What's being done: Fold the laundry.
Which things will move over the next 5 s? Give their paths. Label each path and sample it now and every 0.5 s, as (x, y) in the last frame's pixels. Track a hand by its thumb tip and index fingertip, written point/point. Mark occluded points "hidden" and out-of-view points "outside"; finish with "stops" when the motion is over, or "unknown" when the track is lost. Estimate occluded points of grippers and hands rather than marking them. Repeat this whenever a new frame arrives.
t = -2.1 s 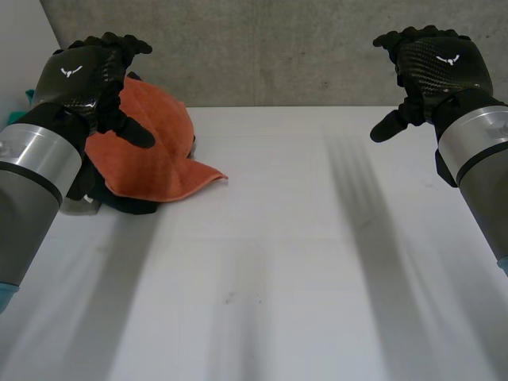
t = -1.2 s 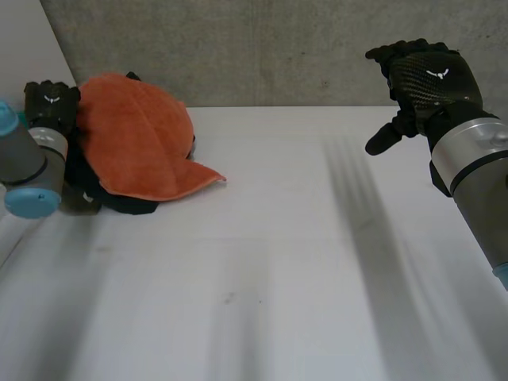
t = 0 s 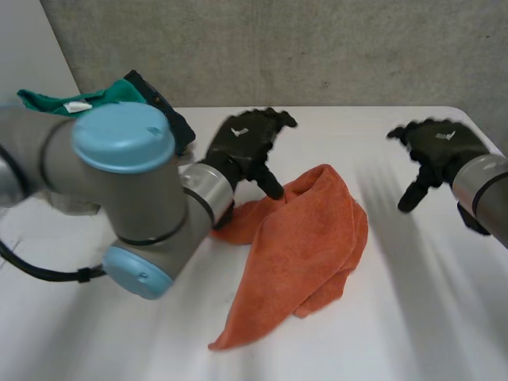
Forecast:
orange towel: (294, 246) (294, 212) (294, 179) (295, 174) (283, 193) (256, 185) (264, 191) (272, 197) (267, 170) (283, 146) (299, 145)
left robot hand: (279, 196)/(295, 125) (248, 168)/(260, 116) (217, 140)/(224, 108) (202, 148)/(208, 129) (206, 156)/(211, 137) (199, 87)/(201, 69) (184, 56)/(189, 39) (170, 24)/(177, 8) (164, 53)/(167, 33) (155, 77)/(160, 60) (168, 111)/(176, 95)
right robot hand: (402, 208)/(388, 136) (399, 172)/(388, 117) (396, 135)/(387, 98) (384, 133)/(373, 93) (360, 183)/(343, 124) (346, 225)/(324, 167) (354, 217)/(327, 157) (361, 209)/(329, 147) (372, 144)/(357, 114) (425, 103)/(413, 76) (420, 137)/(411, 113)

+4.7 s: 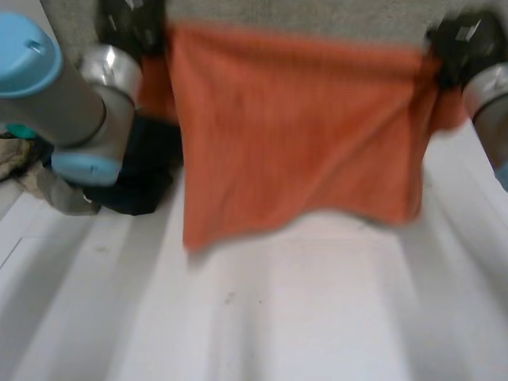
orange towel: (298, 127) (300, 157) (311, 199) (316, 210) (316, 212) (317, 213) (324, 196) (317, 151) (298, 64) (310, 107) (323, 151)
left robot hand: (156, 49)/(163, 36) (176, 152)/(184, 135) (182, 194)/(191, 176) (182, 204)/(190, 186) (166, 234)/(175, 212) (163, 254)/(175, 228) (148, 205)/(153, 184) (78, 67)/(81, 44) (115, 2)/(119, 0) (114, 53)/(118, 44) (112, 105)/(117, 88)
right robot hand: (441, 81)/(432, 54) (406, 175)/(397, 152) (423, 219)/(396, 183) (419, 234)/(399, 208) (443, 225)/(432, 201) (444, 224)/(435, 200) (463, 188)/(455, 163) outside (506, 36)/(506, 16) (506, 84)/(505, 65) (506, 132)/(503, 113)

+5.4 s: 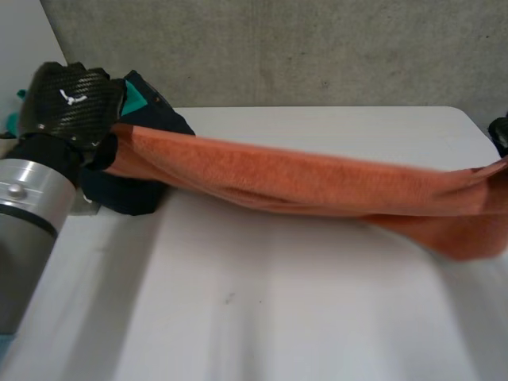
orange towel: (333, 187) (307, 107) (300, 155) (296, 182) (293, 185) (307, 212) (322, 229) (325, 225) (325, 222) (364, 229) (332, 224)
left robot hand: (111, 147)/(116, 124) (123, 35)/(126, 21) (149, 121)/(156, 104) (156, 169)/(164, 150) (154, 177)/(162, 158) (141, 227)/(155, 205) (157, 218)/(171, 196) (189, 176)/(205, 142) (194, 193)/(220, 139) (183, 206)/(212, 143) (167, 212)/(198, 143)
right robot hand: (506, 171)/(502, 152) (499, 78)/(495, 51) (447, 151)/(443, 130) (425, 201)/(411, 169) (416, 204)/(395, 174) (468, 246)/(447, 222) (494, 244)/(474, 217) (479, 206)/(460, 163) (475, 236)/(460, 196) outside (262, 230)/(248, 205)

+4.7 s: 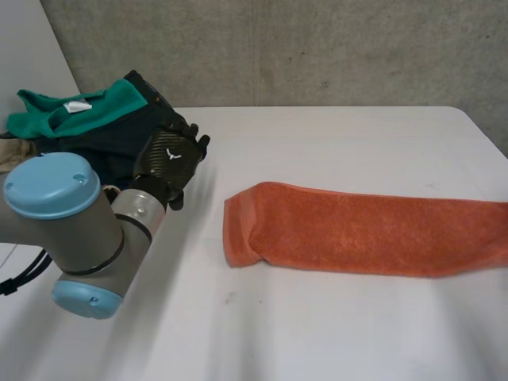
orange towel: (389, 233) (312, 222) (303, 229) (289, 230) (272, 231) (274, 230) (294, 210) (315, 191) (375, 169) (470, 150) (468, 157)
left robot hand: (177, 206)/(206, 140) (173, 212)/(204, 141) (205, 204)/(239, 131) (207, 200)/(235, 124) (221, 199)/(237, 119) (236, 271)/(243, 203) (251, 244)/(274, 171) (266, 216)/(305, 140) (280, 198)/(330, 118) (291, 196)/(345, 112) (260, 185)/(308, 103)
right robot hand: outside (281, 235)/(263, 201) (354, 247)/(324, 183) (337, 219)/(313, 167) (304, 224)/(281, 148) (310, 256)/(290, 199) (330, 226)/(314, 180) (349, 196)/(339, 161) (406, 169)/(403, 142) (495, 152)/(503, 127) outside

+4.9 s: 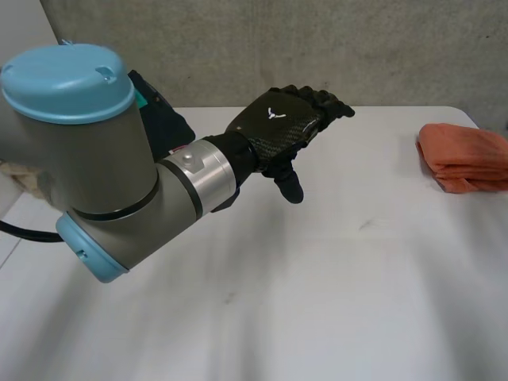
green towel: (75, 111) (75, 111) (82, 108) (89, 106) (95, 103) (130, 78) (238, 67) (248, 180) (253, 209) (270, 166) (312, 225)
dark trousers: (119, 151) (119, 151) (116, 156) (113, 160) (110, 165) (121, 169) (155, 206) (158, 223) (159, 226) (159, 226) (170, 226)
left robot hand: (297, 200)/(353, 113) (111, 123)/(125, 61) (101, 113)/(114, 64) (90, 103)/(102, 67) (79, 94)/(90, 70) outside outside (245, 114)/(261, 17) (190, 173)/(202, 132) (253, 88)/(264, 61) (264, 147)/(293, 85)
right robot hand: outside (379, 215)/(337, 146) (378, 230)/(335, 162) (376, 245)/(334, 178) (375, 260)/(333, 194) (383, 255)/(346, 188) (403, 236)/(381, 165) (414, 228)/(396, 156) (367, 238)/(334, 167) (389, 203)/(367, 127) (404, 189)/(383, 110)

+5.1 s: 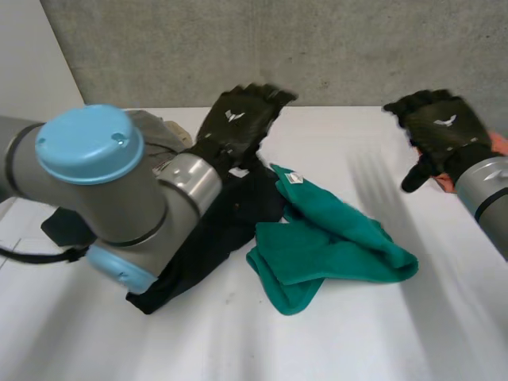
green towel: (321, 242) (321, 242) (321, 242) (321, 242) (321, 242) (314, 240) (275, 157) (242, 163) (204, 143) (227, 158) (250, 173)
dark trousers: (173, 226) (167, 216) (67, 119) (60, 165) stops
left robot hand: (262, 168)/(295, 97) (218, 228)/(230, 198) outside (79, 99)/(74, 38) (268, 287)/(288, 214) (275, 238)/(286, 206) (210, 98)/(212, 70) (191, 81)/(197, 58) (181, 56)/(192, 33) (175, 95)/(186, 69) (173, 127)/(183, 99)
right robot hand: (406, 187)/(384, 108) (371, 250)/(334, 182) (371, 243)/(335, 175) (372, 239)/(337, 171) (419, 278)/(366, 213) (403, 254)/(386, 226) (445, 110)/(437, 83) (403, 127)/(391, 105) (348, 198)/(331, 137) (346, 193)/(330, 150) (353, 179)/(337, 155)

